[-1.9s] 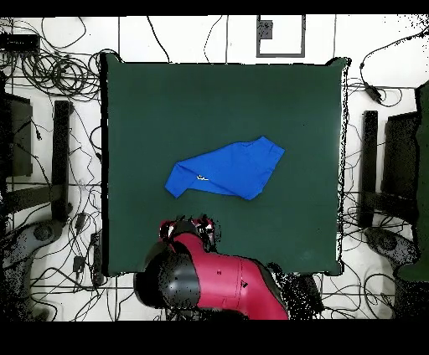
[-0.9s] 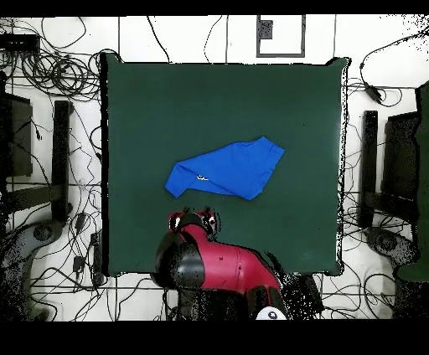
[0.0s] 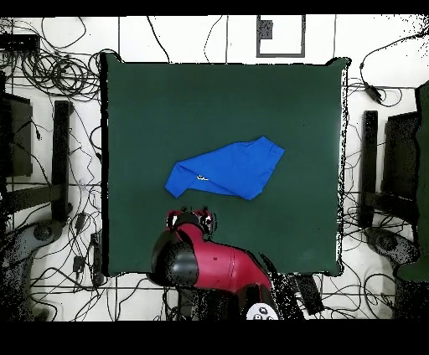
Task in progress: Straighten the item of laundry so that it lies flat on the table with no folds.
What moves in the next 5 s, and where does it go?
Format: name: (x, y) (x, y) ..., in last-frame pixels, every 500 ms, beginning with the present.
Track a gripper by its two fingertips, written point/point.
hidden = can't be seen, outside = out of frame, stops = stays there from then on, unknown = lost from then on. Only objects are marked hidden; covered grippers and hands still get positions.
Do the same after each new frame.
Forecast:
gripper: (191, 205)/(205, 205) (187, 205)/(201, 206) (173, 231)/(189, 231) (205, 245)/(220, 248) (205, 248)/(220, 251) (207, 255)/(221, 257) (206, 263)/(220, 263) (209, 261)/(222, 262) (212, 258)/(225, 259) (214, 257)/(227, 258) (218, 248)/(231, 249)

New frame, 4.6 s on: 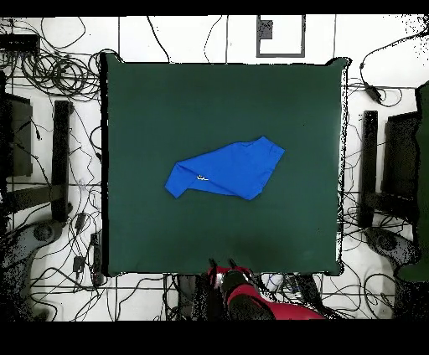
gripper: (214, 257)/(227, 258) (220, 244)/(232, 245) (230, 233)/(242, 234) (237, 228)/(249, 228) (236, 219)/(248, 220) (231, 213)/(242, 214) (234, 212)/(245, 213) (239, 213)/(249, 214) (240, 210)/(251, 211) (243, 203)/(254, 204) (248, 196)/(259, 197)

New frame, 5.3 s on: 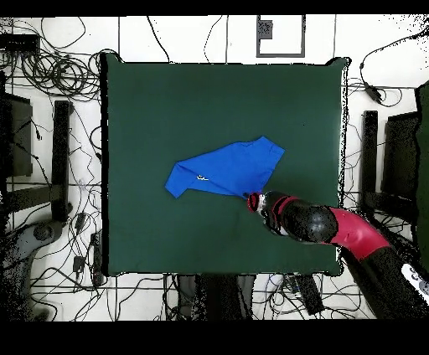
gripper: (247, 192)/(258, 193) (241, 189)/(252, 191) (237, 189)/(247, 191) (238, 187)/(247, 189) (240, 182)/(249, 185) (242, 181)/(252, 183) (242, 182)/(252, 184) (242, 182)/(252, 183) (241, 182)/(251, 183) (246, 181)/(246, 181) (247, 180)/(247, 180)

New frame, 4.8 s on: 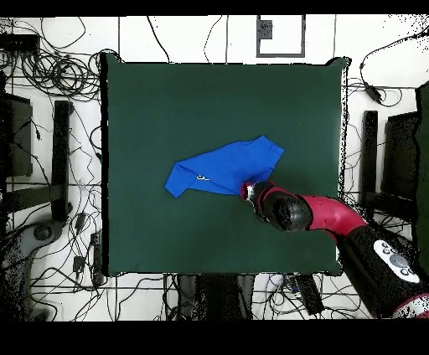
gripper: (246, 180)/(246, 180) (248, 180)/(248, 180) (244, 184)/(244, 184) (232, 179)/(232, 179) (242, 172)/(242, 172) (251, 178)/(261, 181) (248, 178)/(259, 181) (242, 181)/(253, 183) stops

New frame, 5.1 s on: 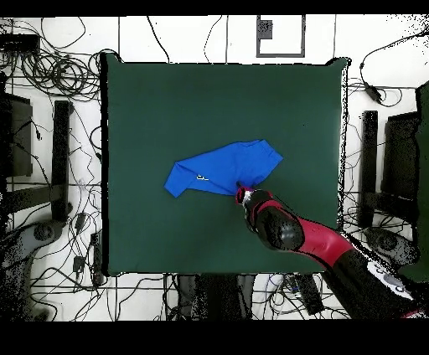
blue cloth garment: (225, 170) (225, 170) (225, 170) (224, 170) (224, 170) (222, 170) (214, 171) (208, 175) (206, 180) (206, 184) (204, 191)
gripper: (239, 181)/(251, 184) (239, 181)/(250, 184) (238, 181)/(249, 184) (242, 183)/(242, 183) (242, 183)/(242, 183) (239, 182)/(239, 182) (219, 176)/(219, 176) (192, 174)/(192, 174) (190, 181)/(190, 181) (193, 189)/(193, 189) (190, 200)/(190, 200)

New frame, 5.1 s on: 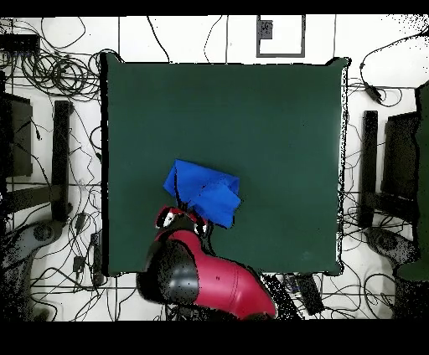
blue cloth garment: (203, 193) (196, 209) (193, 215) (194, 214) (195, 215) (196, 219) (199, 219) (202, 209) (203, 205) (206, 206) (209, 204)
gripper: (189, 202)/(189, 202) (177, 215)/(177, 215) (178, 217)/(178, 217) (180, 214)/(180, 214) (181, 214)/(181, 214) (183, 223)/(183, 223) (187, 223)/(187, 223) (193, 212)/(193, 212) (191, 211)/(191, 211) (195, 210)/(195, 210) (203, 211)/(203, 211)

